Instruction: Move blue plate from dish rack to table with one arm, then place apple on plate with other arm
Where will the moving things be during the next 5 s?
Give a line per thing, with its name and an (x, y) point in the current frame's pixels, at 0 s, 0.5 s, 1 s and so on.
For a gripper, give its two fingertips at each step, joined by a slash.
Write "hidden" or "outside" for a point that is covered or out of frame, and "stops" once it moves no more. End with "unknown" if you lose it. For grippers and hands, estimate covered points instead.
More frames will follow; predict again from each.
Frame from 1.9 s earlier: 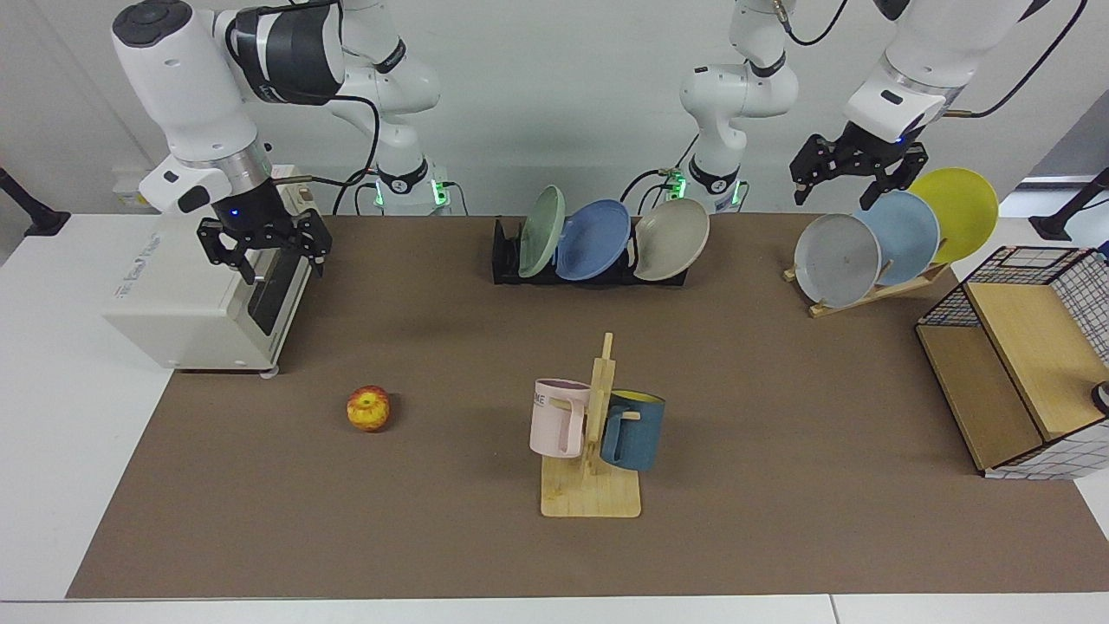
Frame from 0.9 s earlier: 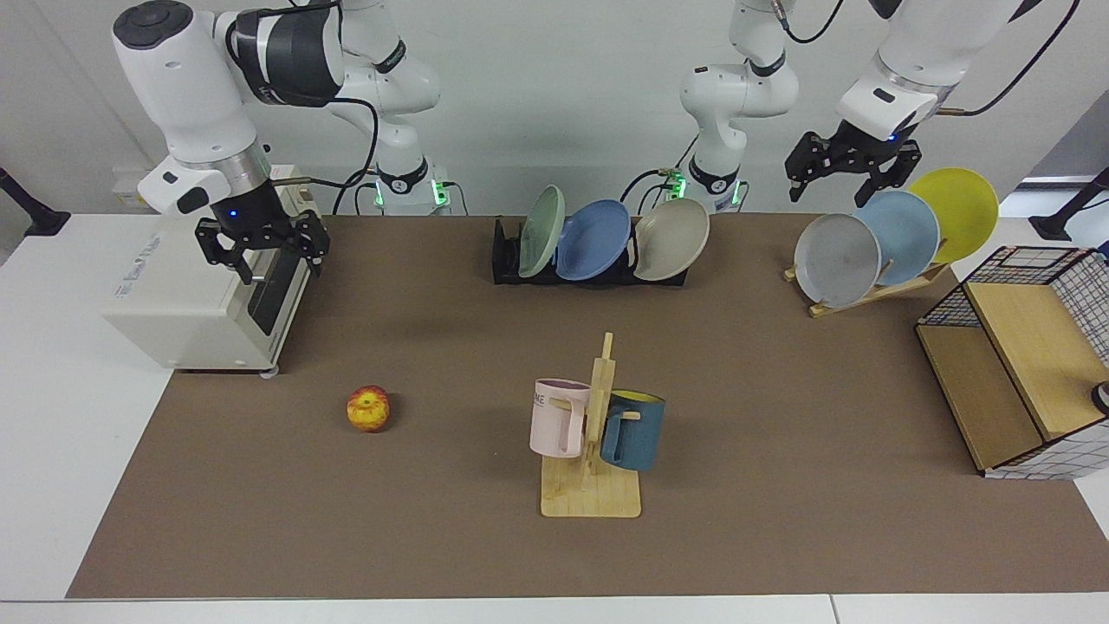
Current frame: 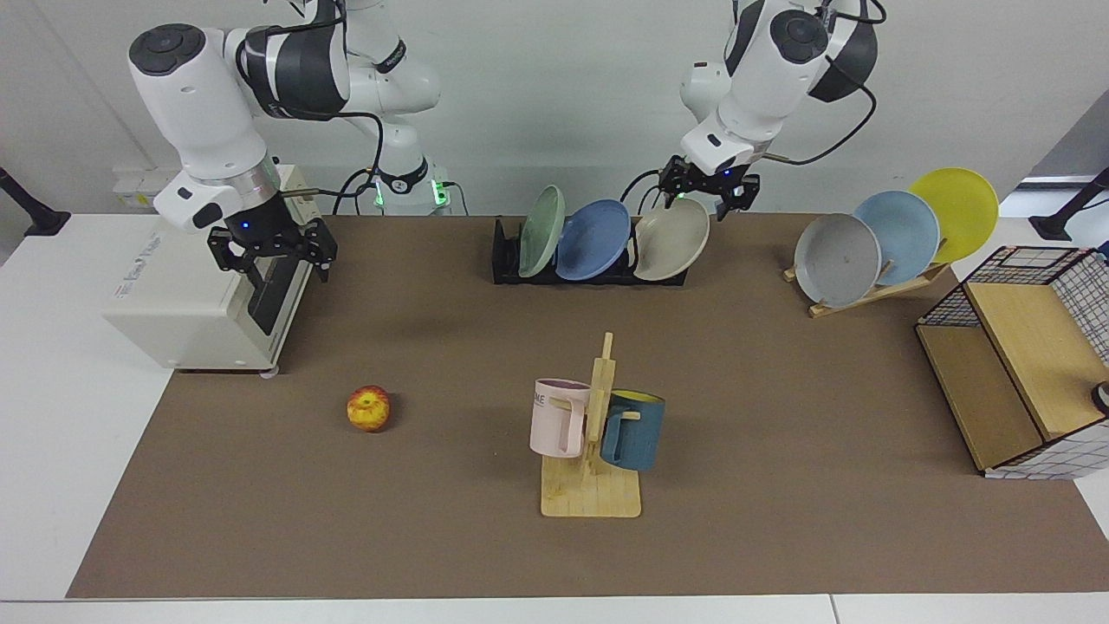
blue plate: (593, 239) (593, 239) (593, 239) (590, 236) (614, 249) (634, 272) (613, 313) (588, 330) (580, 331) stops
red-yellow apple: (367, 409) (367, 409) (367, 409) (367, 409) (367, 409) (367, 409) (365, 410) (359, 410) (359, 394) (401, 370) (482, 339)
robot's left gripper: (670, 206)/(719, 217) (626, 218)/(669, 229) (604, 231)/(638, 239) (616, 235)/(620, 236) (651, 226)/(656, 227) (671, 262)/(676, 263) (651, 318)/(655, 319) (626, 330)/(630, 331) (615, 325)/(626, 328) (624, 322)/(669, 334) (678, 279)/(731, 289)
robot's right gripper: (263, 286)/(324, 281) (267, 294)/(328, 288) (279, 342)/(337, 337) (319, 398)/(374, 390) (332, 418)/(384, 411) (338, 422)/(389, 415) (340, 424)/(390, 415) (350, 427)/(387, 419) (341, 406)/(381, 397) (381, 386)/(419, 378) (473, 350)/(510, 344)

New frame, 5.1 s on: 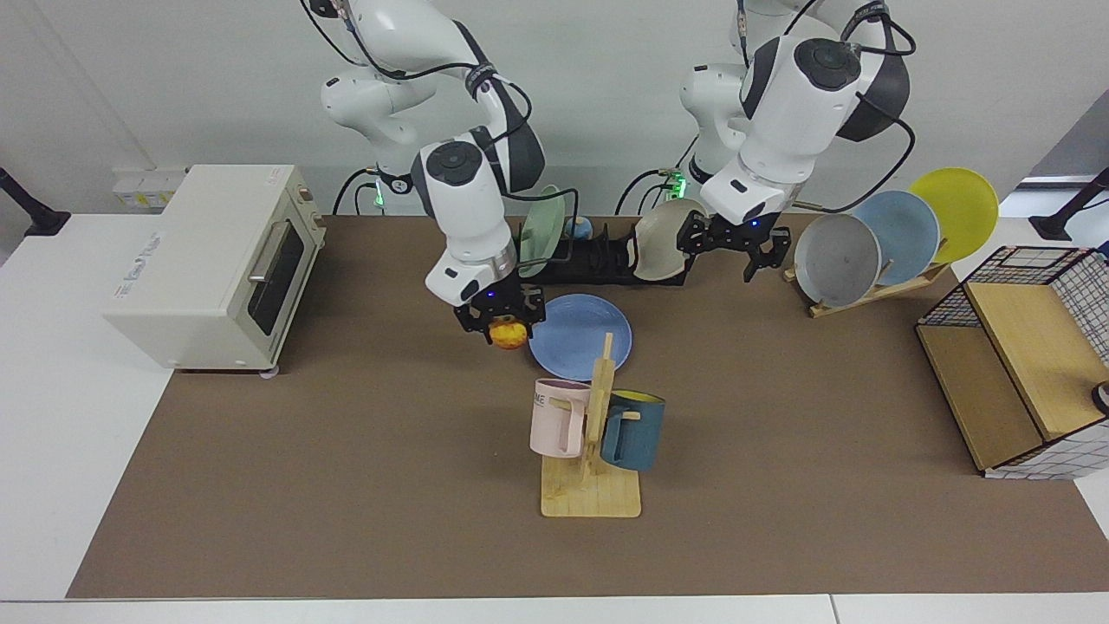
red-yellow apple: (508, 329) (567, 317) (574, 324) (572, 320) (582, 311) stops
robot's left gripper: (688, 268)/(743, 278) (725, 227)/(784, 233) (756, 212)/(816, 217) (805, 211)/(867, 216) (815, 219)/(878, 224) (813, 219)/(877, 225) (810, 208)/(873, 213) stops
robot's right gripper: (495, 341)/(532, 336) (552, 327)/(586, 325) (559, 335)/(592, 334) (557, 331)/(589, 330) (565, 319)/(601, 318) (555, 324)/(599, 325) (519, 324)/(569, 327) (409, 335)/(465, 332) (299, 287)/(358, 281) (231, 242)/(290, 236) (228, 231)/(290, 225)

